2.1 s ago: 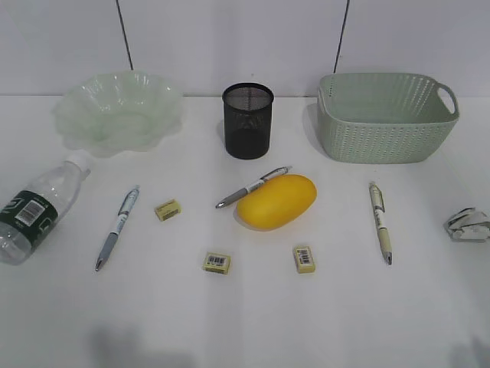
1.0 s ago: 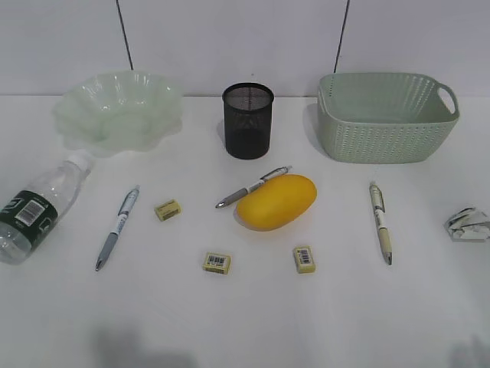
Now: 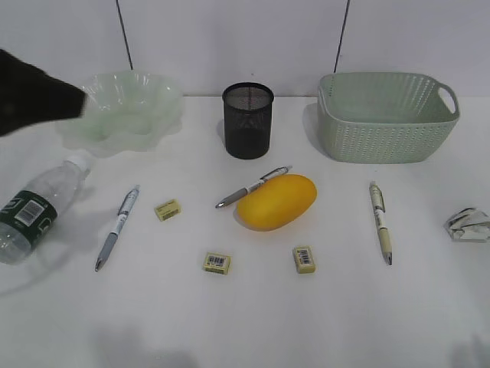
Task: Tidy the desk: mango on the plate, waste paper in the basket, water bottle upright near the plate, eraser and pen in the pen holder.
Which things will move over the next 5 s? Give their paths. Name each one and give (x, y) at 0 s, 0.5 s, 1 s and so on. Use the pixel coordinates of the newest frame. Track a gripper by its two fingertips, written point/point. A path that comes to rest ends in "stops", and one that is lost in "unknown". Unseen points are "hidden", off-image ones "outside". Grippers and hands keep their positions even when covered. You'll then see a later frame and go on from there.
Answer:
yellow mango: (276, 202) (276, 202) (276, 202) (276, 202) (281, 200) (288, 183) (248, 90) (122, 37) (110, 83) (116, 117) (116, 116)
robot's left gripper: (42, 84)/(76, 102) (177, 130)/(205, 163) (230, 166)/(247, 204) (254, 176)/(271, 210) (257, 193)/(272, 224) (260, 184)/(275, 214) (217, 76)/(243, 100) (90, 45)/(122, 54) (96, 99)/(125, 104) (94, 96)/(129, 101) (66, 52)/(101, 55)

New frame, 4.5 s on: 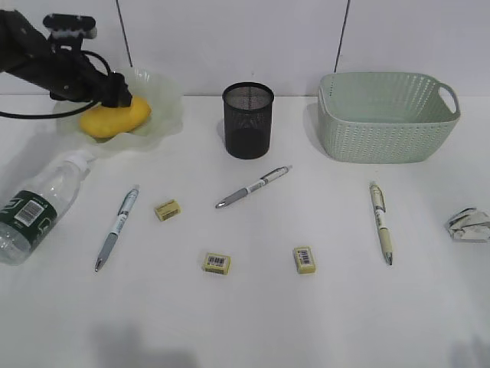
crumpled waste paper: (469, 225) (469, 225) (469, 225) (469, 225) (469, 225) (469, 225) (470, 226) (473, 223) (475, 215) (479, 144) (478, 53)
robot's left gripper: (95, 97)/(129, 102) (70, 53)/(104, 56) outside/(10, 41) outside outside stops
robot's right gripper: outside outside outside outside outside (485, 218)/outside (461, 215)/outside (460, 225)/outside (467, 225)/(488, 231) outside (479, 48)/(480, 48)

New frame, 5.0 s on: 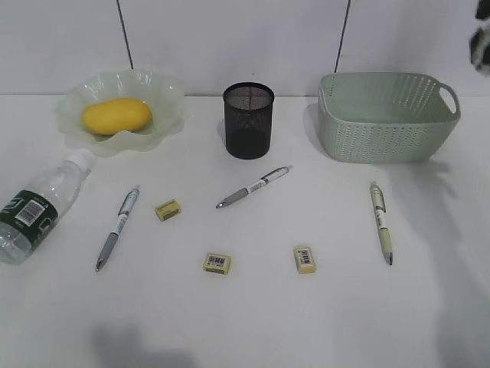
crumpled waste paper: (482, 51) (433, 78) (385, 104) (371, 114) (364, 119) stops
robot's right gripper: (487, 54)/(488, 54) (398, 59)/(399, 59) (371, 86)/(404, 92) (393, 77)/(435, 77) (469, 23)/outside outside outside outside outside outside outside

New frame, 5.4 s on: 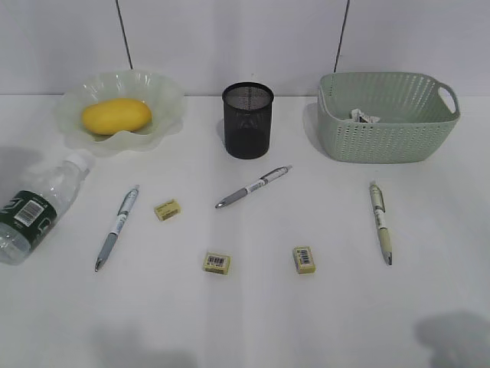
clear water bottle with green label: (39, 209) (39, 209) (39, 209) (39, 209) (39, 208) (38, 204) (27, 143) (14, 112) (3, 128) (5, 142) (14, 143)
robot's left gripper: outside outside/(16, 165) (11, 170)/(53, 183) (22, 184)/(60, 198) (27, 199)/(64, 213) (32, 199)/(61, 209) (14, 164)/(48, 171) outside/(28, 92) outside outside/(6, 109) (9, 146)/(47, 146)

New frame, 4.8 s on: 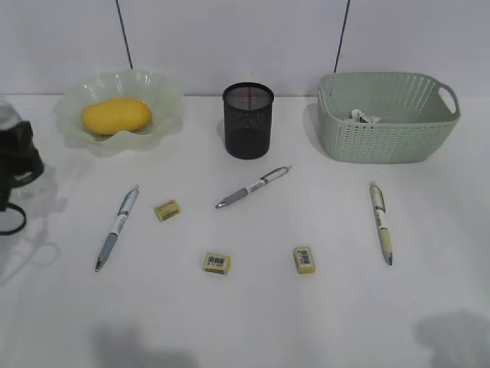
clear water bottle with green label: (9, 143) (19, 144) (30, 146) (36, 147) stops
robot's left gripper: outside/(28, 130) (15, 143)/(53, 143) (20, 143)/(61, 144) (13, 164)/(57, 165) outside/(35, 129) outside outside outside outside outside outside
robot's right gripper: outside outside outside outside outside outside outside outside outside (450, 200)/outside (397, 193)/(442, 193)

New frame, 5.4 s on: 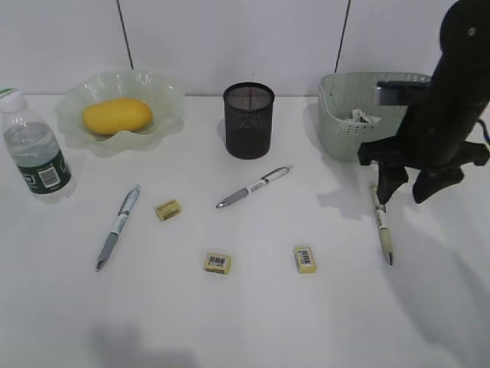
beige pen: (381, 222) (381, 222) (380, 222) (379, 222) (358, 184) (307, 89) (291, 7) (263, 24) (250, 54) hidden hidden
robot's right gripper: (383, 198)/(416, 198) (377, 217)/(395, 218) (372, 219)/(388, 220) (377, 225)/(385, 225) (364, 203)/(372, 203) (296, 74)/(304, 74) outside (253, 20)/(261, 19) (248, 62)/(255, 60) (239, 81)/(261, 76) (237, 85)/(271, 74)

